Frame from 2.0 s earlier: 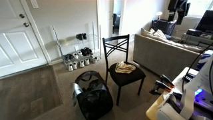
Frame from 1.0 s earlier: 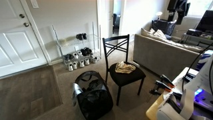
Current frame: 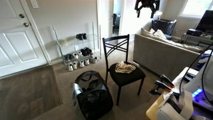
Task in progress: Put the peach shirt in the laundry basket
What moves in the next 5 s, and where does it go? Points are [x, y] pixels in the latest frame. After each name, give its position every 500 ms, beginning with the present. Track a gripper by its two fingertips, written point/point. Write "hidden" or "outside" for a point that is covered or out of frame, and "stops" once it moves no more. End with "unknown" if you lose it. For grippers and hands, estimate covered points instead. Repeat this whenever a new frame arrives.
gripper: [151, 18]/[139, 18] [138, 23]/[128, 22] [135, 32]/[125, 30] [136, 35]/[127, 33] [134, 35]/[125, 33] [128, 46]/[121, 43] [126, 50]/[119, 47] [124, 52]/[119, 49] [124, 56]/[120, 53] stops

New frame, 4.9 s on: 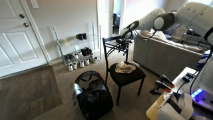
gripper: [124, 55]/[119, 53] [125, 61]/[120, 58] [127, 65]/[123, 62] [129, 67]/[125, 64] [132, 68]/[129, 66] [133, 68]/[130, 66] [132, 68]/[130, 68] [131, 68]/[131, 68] [129, 66]/[129, 66] [125, 60]/[125, 60] [124, 57]/[124, 57]

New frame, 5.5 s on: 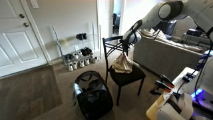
peach shirt: [123, 64] [123, 64] [123, 63] [123, 62] [120, 61] [111, 60] [106, 59] [101, 60] [97, 64] [94, 67] [91, 68]
gripper: [123, 53]/[123, 52] [125, 49]/[125, 49] [127, 47]/[126, 47] [127, 47]/[127, 47] [122, 43]/[122, 43] [111, 38]/[111, 38] [105, 35]/[105, 35] [98, 32]/[98, 32] [92, 33]/[92, 33] [89, 32]/[88, 32] [83, 28]/[83, 28]

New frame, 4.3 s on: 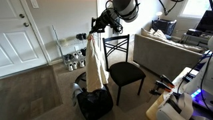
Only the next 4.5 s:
peach shirt: [96, 66] [92, 68] [89, 69] [89, 70] [90, 69] [90, 79] [92, 90] stops
gripper: [90, 34]/[90, 33] [85, 27]/[85, 27] [83, 33]/[83, 33] [86, 37]/[85, 37] [85, 38]/[85, 38] [85, 38]/[84, 36] [88, 38]/[83, 33] [94, 37]/[87, 29] stops

